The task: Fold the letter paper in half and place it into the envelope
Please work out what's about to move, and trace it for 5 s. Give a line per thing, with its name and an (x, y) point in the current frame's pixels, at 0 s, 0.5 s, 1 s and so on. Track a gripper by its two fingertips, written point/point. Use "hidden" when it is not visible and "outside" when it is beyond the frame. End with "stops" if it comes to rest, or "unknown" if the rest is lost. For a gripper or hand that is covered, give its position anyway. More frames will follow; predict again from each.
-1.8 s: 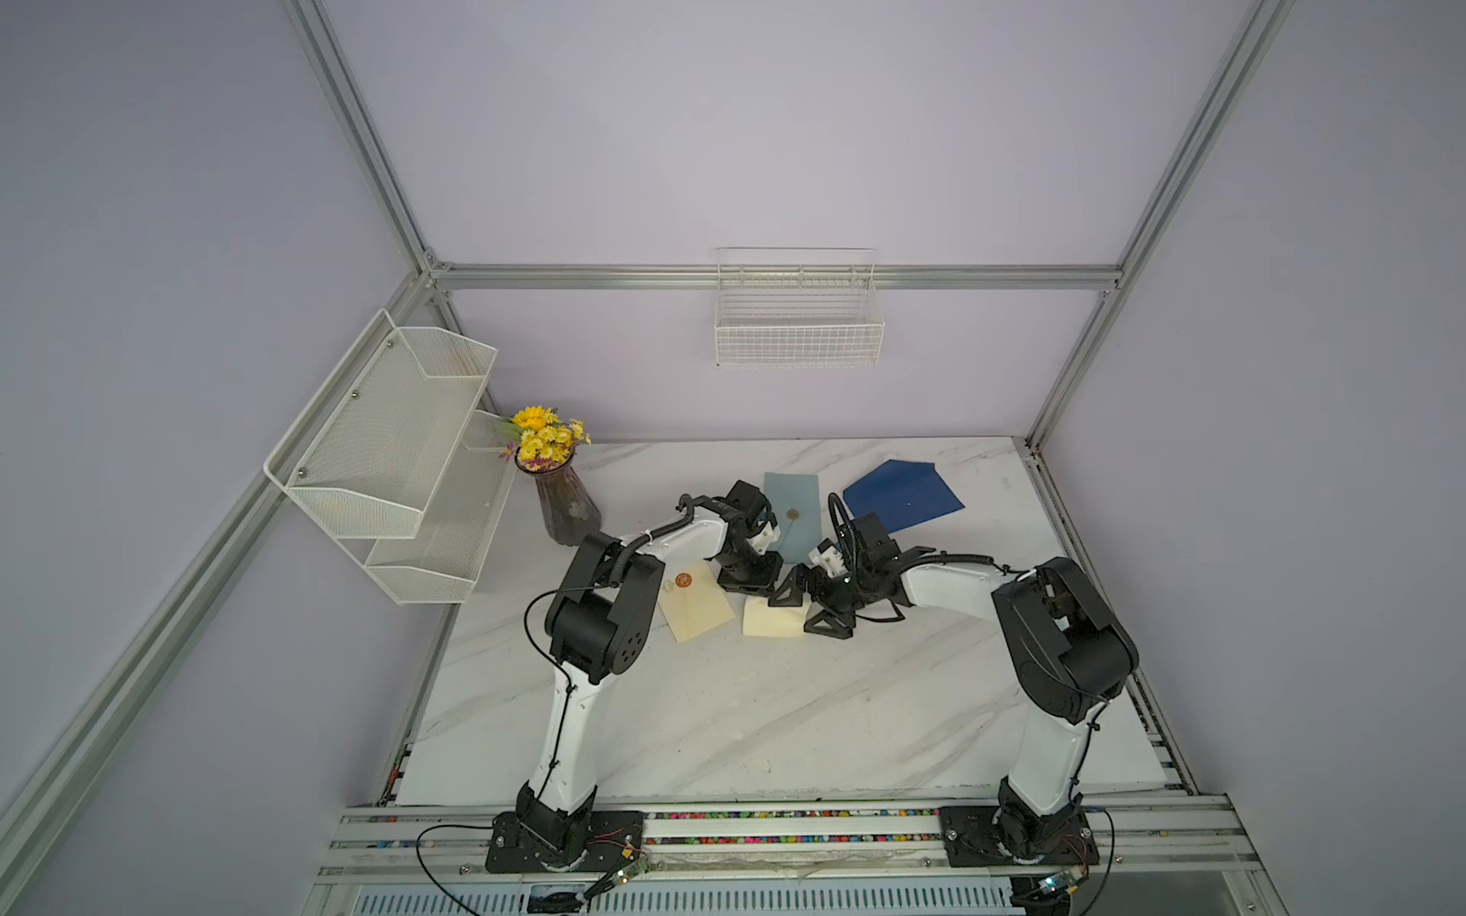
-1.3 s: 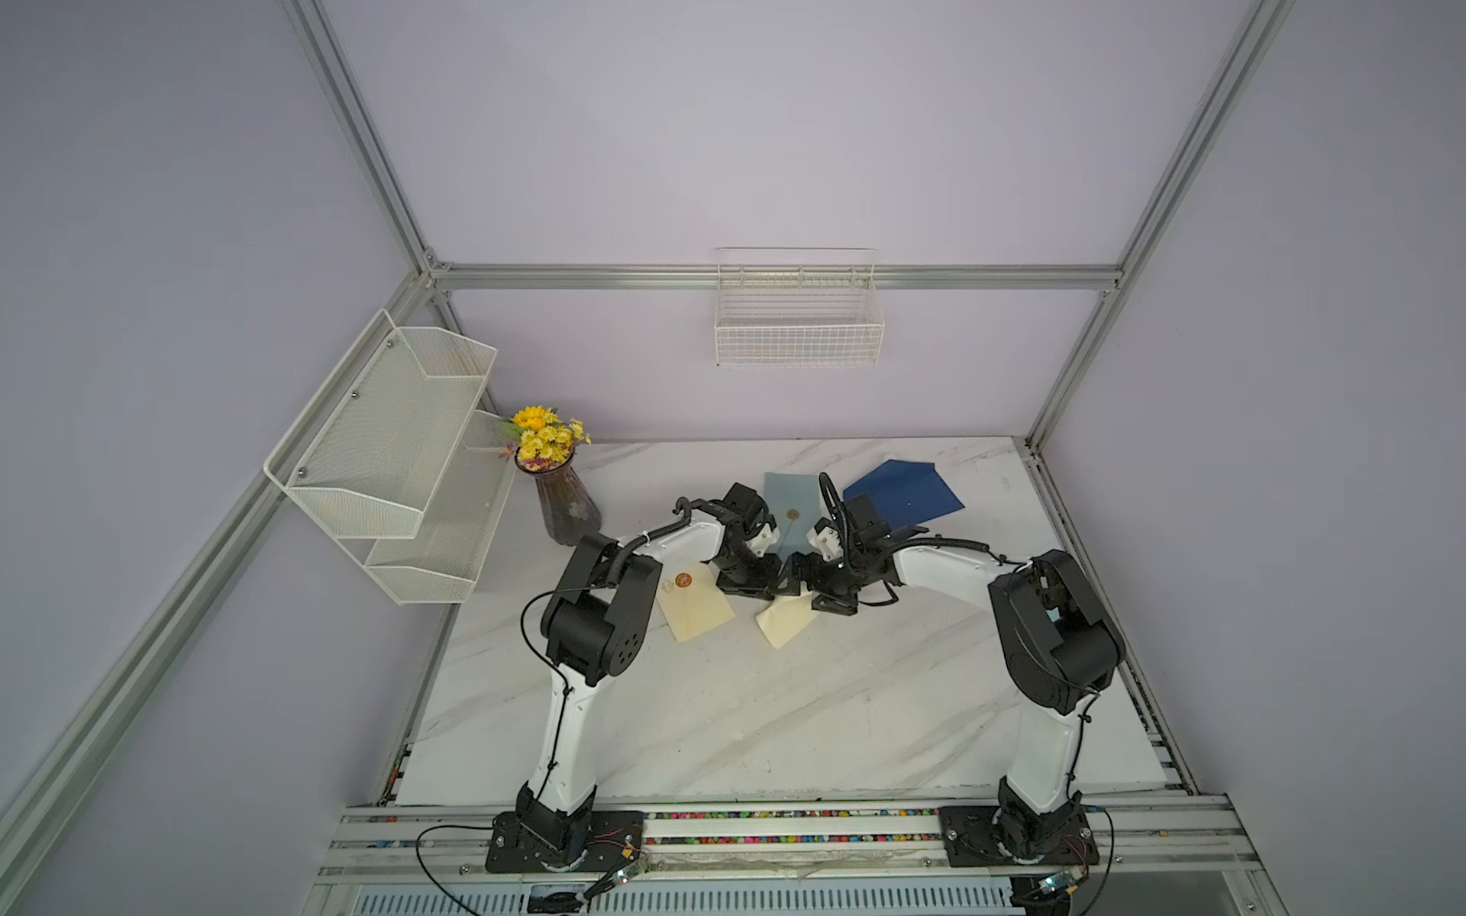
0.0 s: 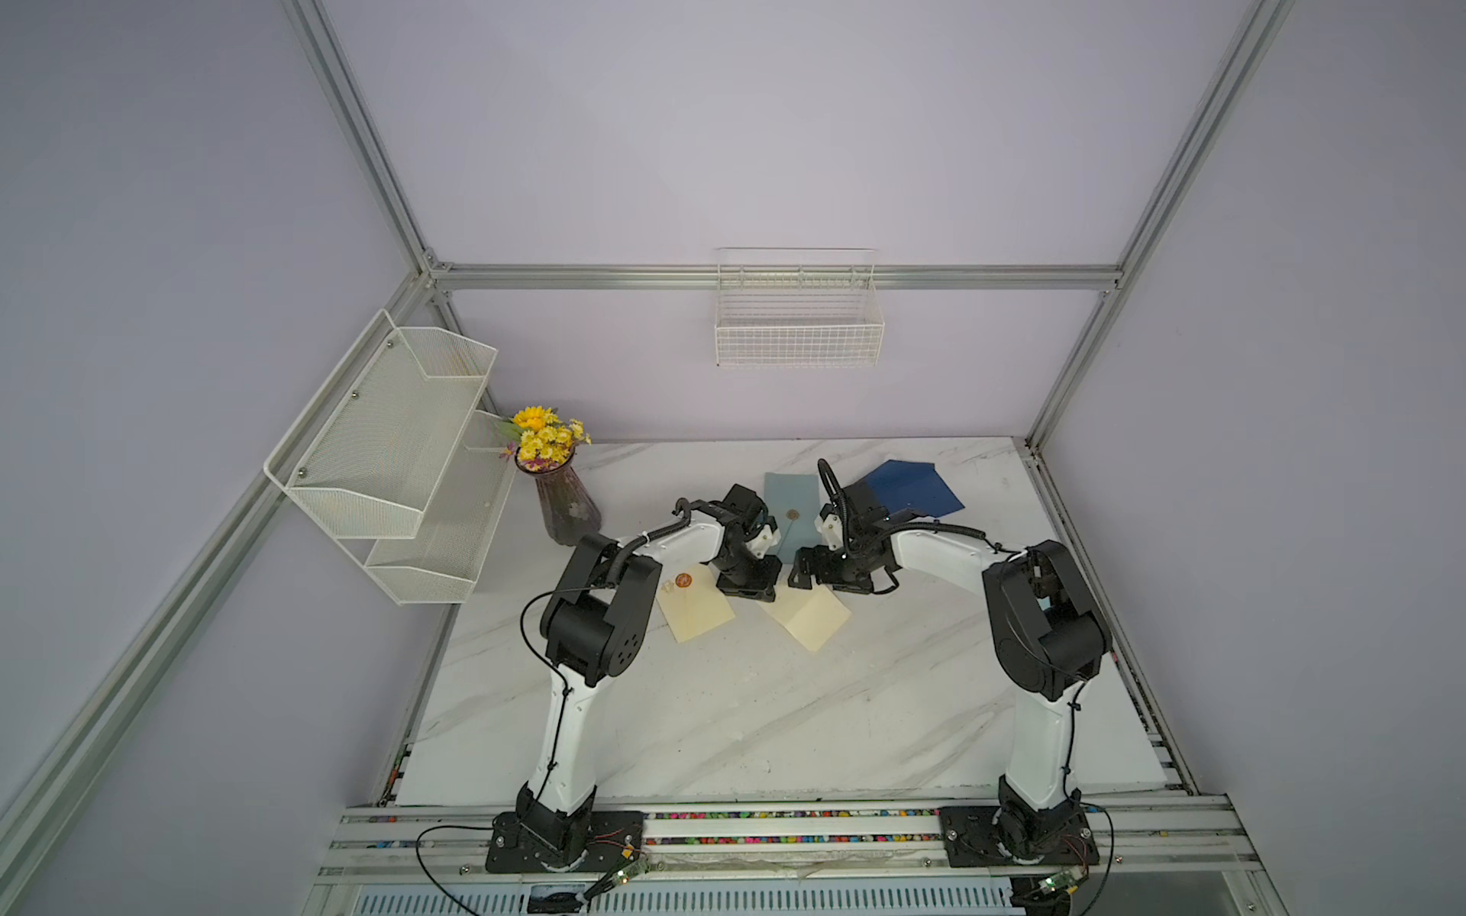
cream letter paper: (806, 611) (804, 618) (781, 621) (777, 600) stops
robot's left gripper: (773, 600)/(774, 600) (773, 601)/(774, 601) (760, 590)/(761, 590) (748, 571)/(766, 569) (774, 597)/(775, 597) (770, 610)/(771, 609) stops
robot's right gripper: (789, 582)/(832, 586) (783, 588)/(817, 594) (792, 603)/(801, 606) (802, 596)/(803, 596) (803, 591)/(804, 592) (794, 585)/(810, 598) (793, 573)/(802, 581) (792, 569)/(801, 578) (788, 564)/(790, 566) (777, 552)/(792, 570) (784, 577)/(798, 595)

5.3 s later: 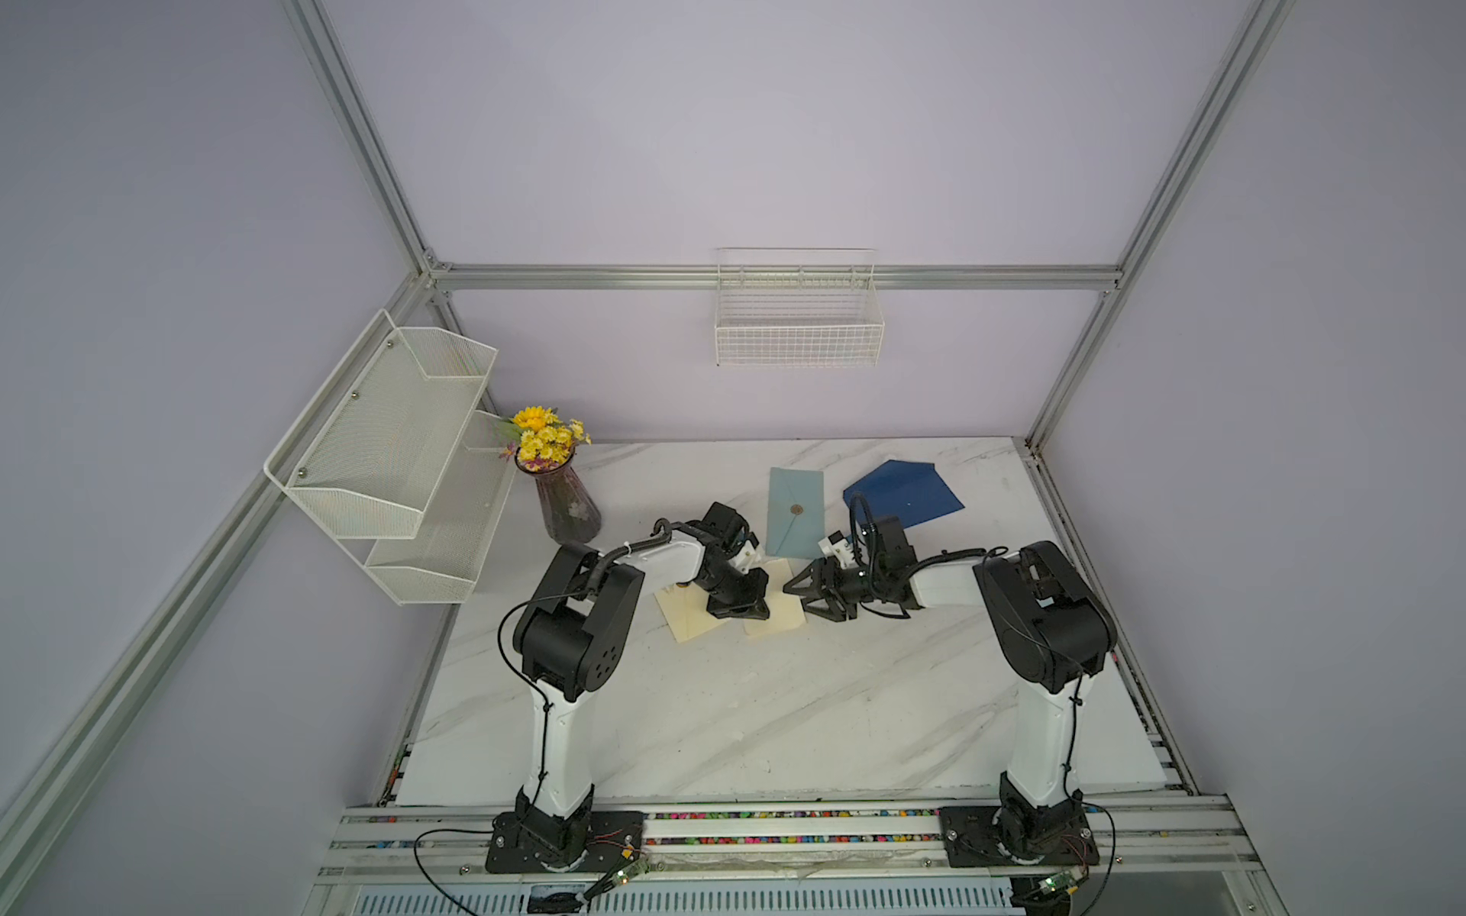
robot's left gripper: (766, 616)/(767, 616) (764, 613)/(765, 612) (734, 557)/(759, 552) (751, 562)/(772, 559) (775, 573)/(788, 570) (771, 567)/(791, 564) (769, 570)/(790, 564) (768, 593)/(784, 588) (767, 596)/(783, 591) (762, 561)/(779, 557) (780, 558)/(780, 557)

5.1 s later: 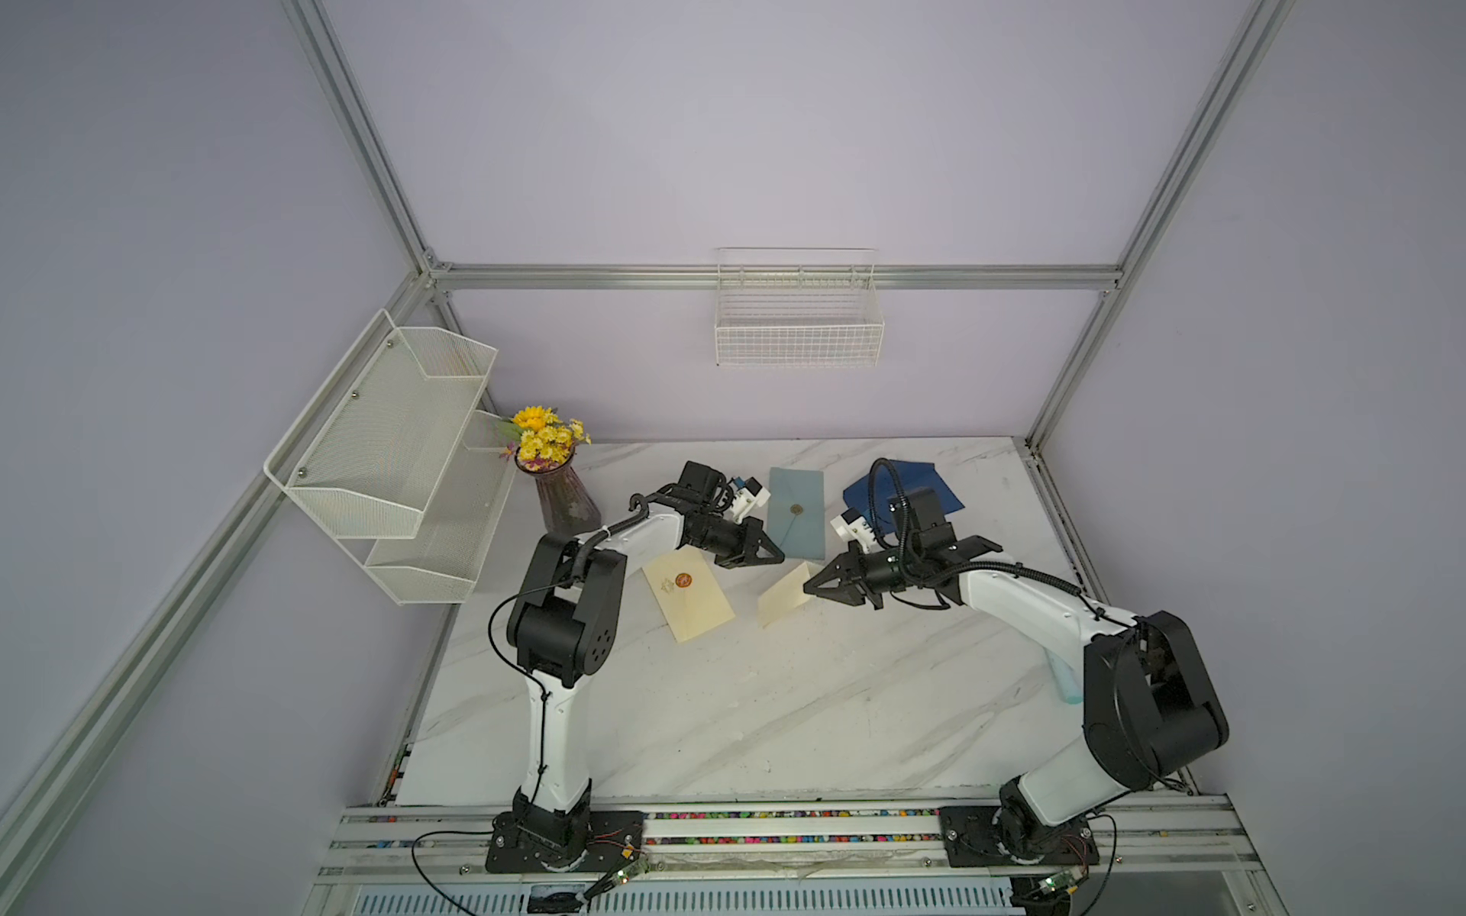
cream letter paper: (783, 591) (793, 585) (798, 582) (799, 579) (801, 578) (800, 587) (799, 595) (795, 586) (790, 570) (785, 562) (779, 561)
robot's left gripper: (784, 558)/(784, 558) (789, 587)/(789, 587) (784, 605)/(785, 605) (776, 581)/(789, 579) (778, 563)/(793, 560) (777, 572)/(788, 568) (776, 580)/(777, 580) (773, 587)/(775, 586) (761, 572)/(782, 567) (747, 562)/(776, 546) (761, 556)/(781, 538)
robot's right gripper: (805, 589)/(806, 590) (793, 577)/(794, 578) (796, 590)/(797, 590) (803, 582)/(815, 590) (818, 571)/(844, 582) (819, 578)/(855, 596) (811, 603)/(845, 634) (805, 589)/(819, 603) (810, 572)/(811, 573) (810, 552)/(811, 553) (805, 559)/(805, 560)

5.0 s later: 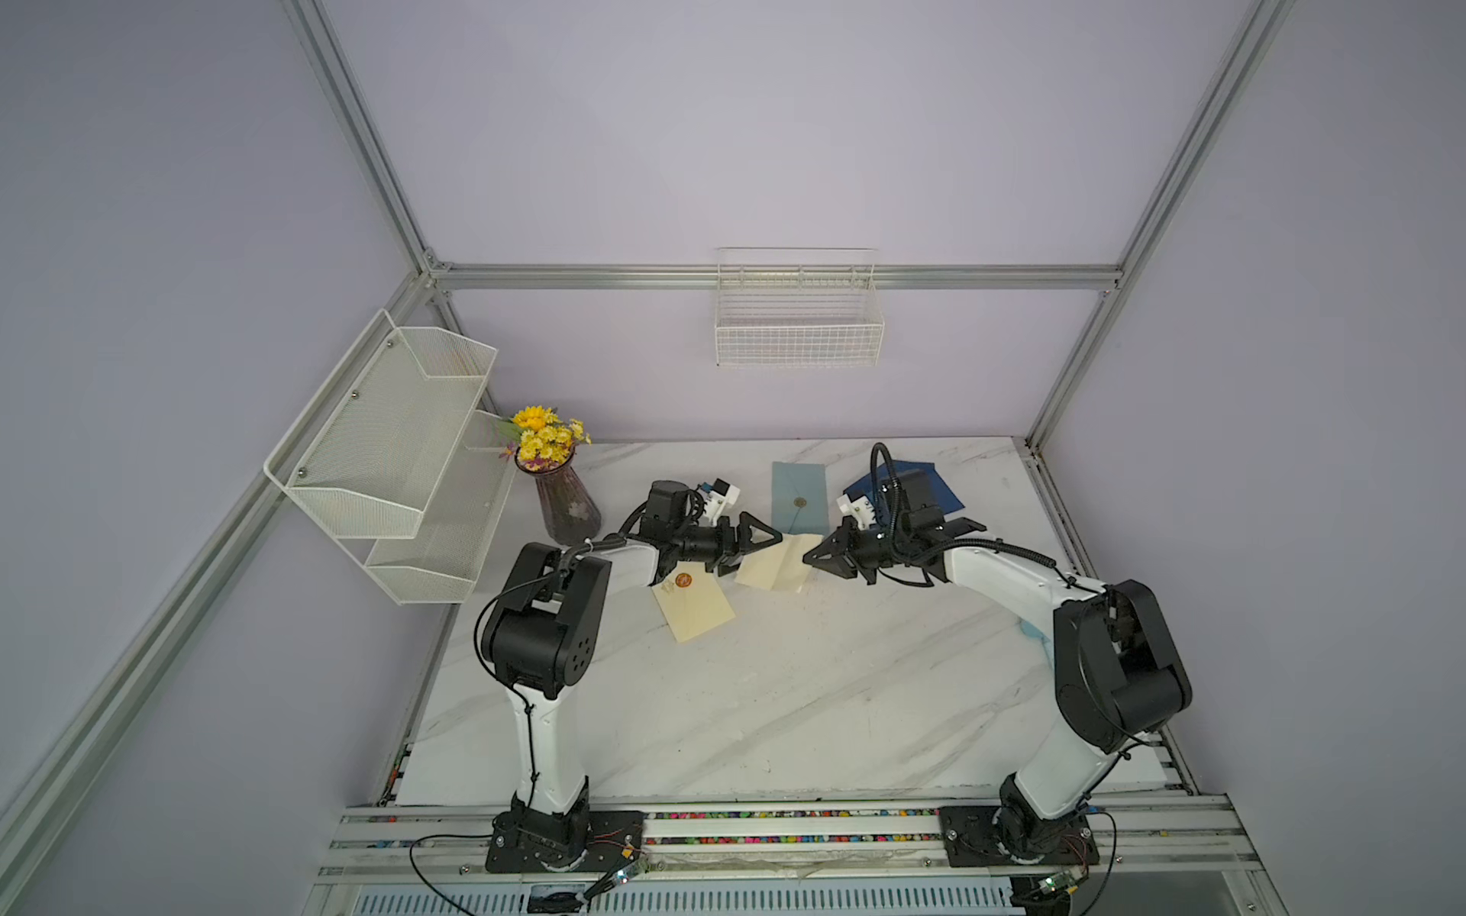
cream letter paper: (779, 561) (777, 554) (778, 543) (778, 529) (777, 519) (773, 513) (774, 516) stops
robot's left gripper: (761, 556)/(781, 538) (767, 550)/(775, 542) (770, 540)/(771, 540) (766, 527)/(767, 526) (772, 516)/(772, 516) (780, 521)/(780, 521) (779, 519)/(781, 512) (757, 532)/(768, 509) (751, 523)/(765, 510) (736, 516)/(749, 506) (767, 530)/(777, 519)
robot's right gripper: (805, 559)/(805, 560) (802, 555)/(803, 556) (808, 543)/(825, 561) (821, 557)/(848, 583) (787, 536)/(811, 565) (769, 529)/(783, 551) (775, 543)/(776, 544) (783, 545)/(784, 546) (787, 563)/(788, 564) (791, 564)/(791, 565) (777, 557)/(778, 558)

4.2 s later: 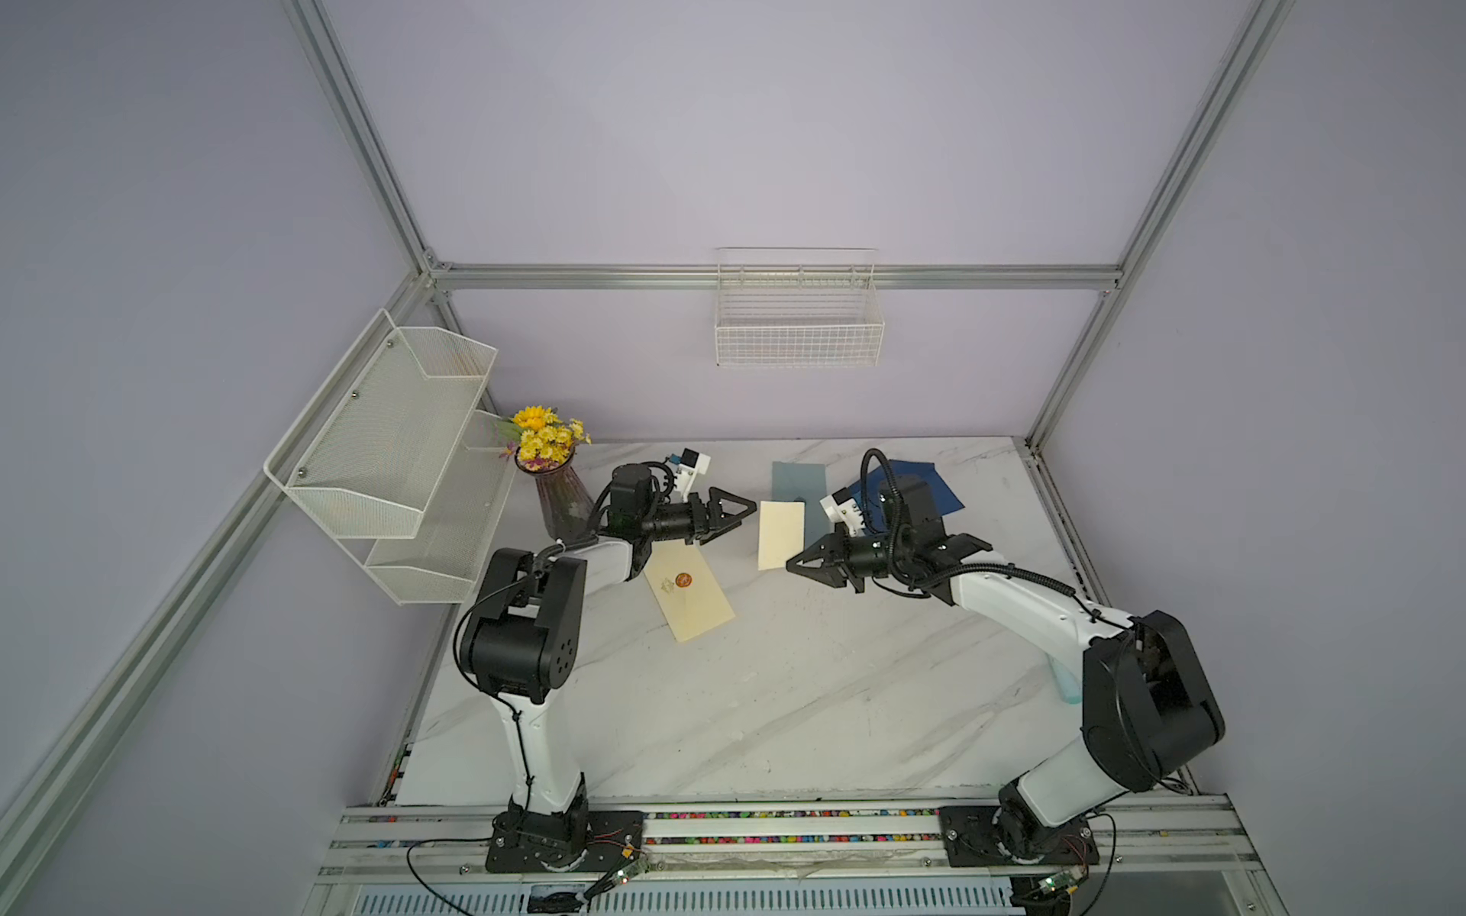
cream letter paper: (781, 536) (776, 530) (771, 524) (767, 521) (765, 526) (763, 531) (757, 539) (751, 547) (748, 553) stops
dark blue envelope: (902, 495) (902, 495) (902, 495) (902, 495) (900, 498) (898, 502) (894, 502) (890, 502) (898, 509) (913, 523) (926, 530)
robot's left gripper: (742, 520)/(755, 507) (743, 521)/(754, 510) (769, 528)/(776, 520) (771, 521)/(774, 516) (769, 528)/(770, 526) (765, 525)/(765, 525) (751, 540)/(751, 540) (750, 544)/(750, 544) (749, 548)/(750, 548) stops
robot's right gripper: (788, 565)/(789, 567) (786, 559)/(786, 560) (774, 550)/(775, 551) (775, 554)/(776, 555) (776, 560)/(777, 562) (793, 501)/(824, 535) (837, 451)/(871, 484) (851, 438)/(883, 470) (857, 442)/(877, 463) (880, 469)/(891, 480) (883, 461)/(903, 479)

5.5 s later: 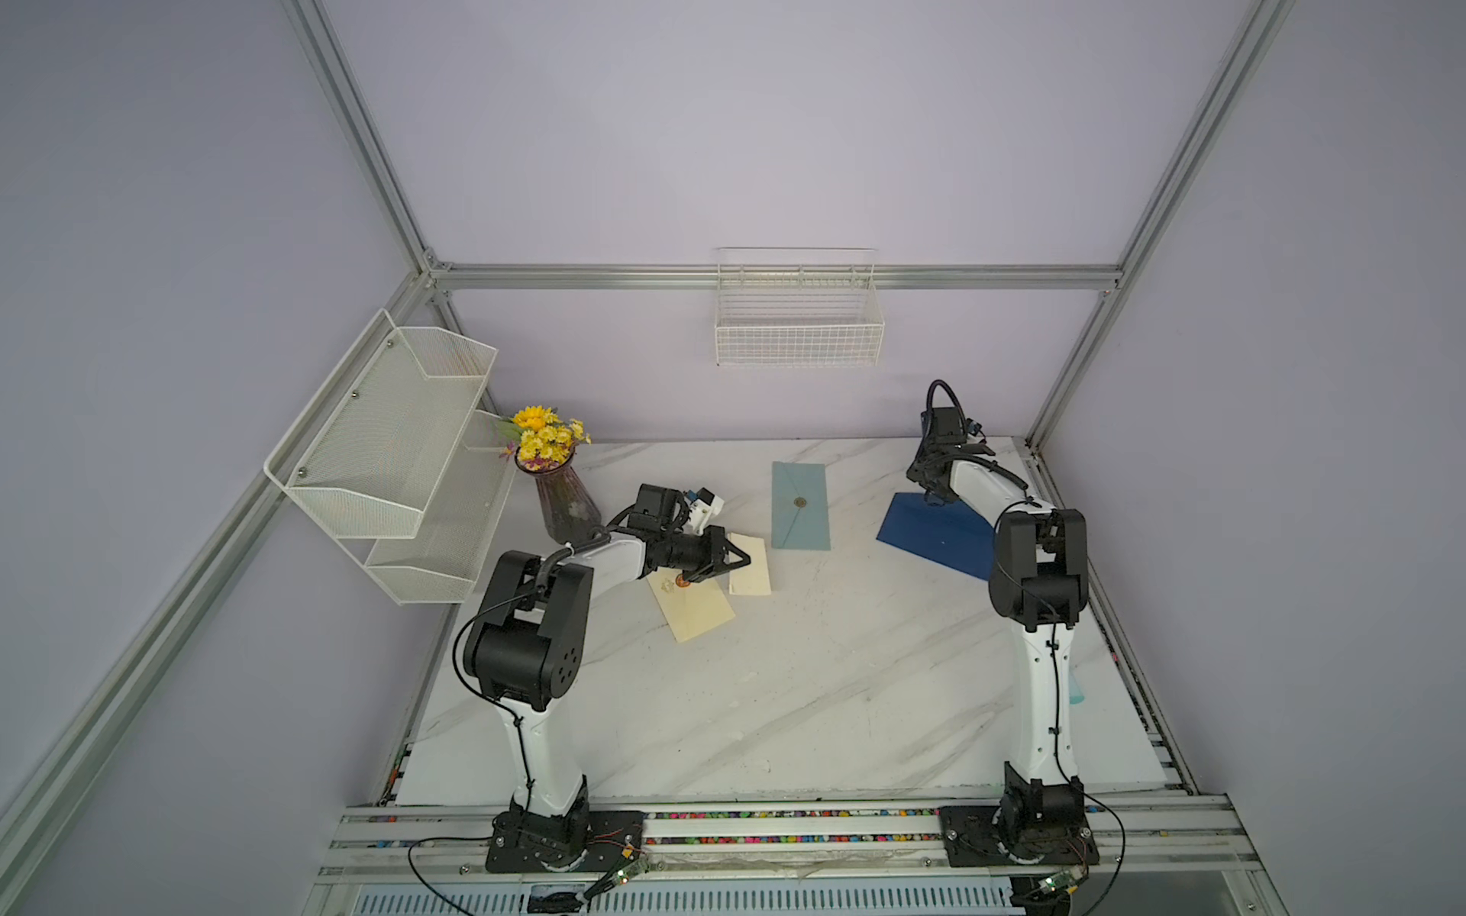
cream letter paper: (747, 566) (747, 570) (749, 575) (749, 575) (752, 571) (764, 554) (781, 537) (817, 523) (836, 531) stops
dark blue envelope: (941, 534) (946, 547) (946, 547) (945, 542) (938, 538) (911, 535) (883, 534) (857, 536) (838, 547) stops
robot's left gripper: (749, 561)/(749, 561) (748, 566)/(749, 566) (749, 570)/(750, 570) (749, 570)/(750, 570) (750, 571)/(750, 571) (762, 545)/(762, 545) (777, 531)/(778, 531) (817, 512)/(817, 512) (840, 527)/(841, 527) (843, 534)/(844, 534) (848, 541)/(849, 541)
robot's right gripper: (925, 471)/(948, 485) (952, 484)/(977, 500) (954, 490)/(1001, 511) (961, 528)/(992, 539) (970, 537)/(973, 538) (944, 538)/(946, 539) (913, 517)/(915, 518) (880, 519)/(881, 520) (850, 533)/(851, 534) (838, 528)/(839, 529) (833, 524)/(834, 525)

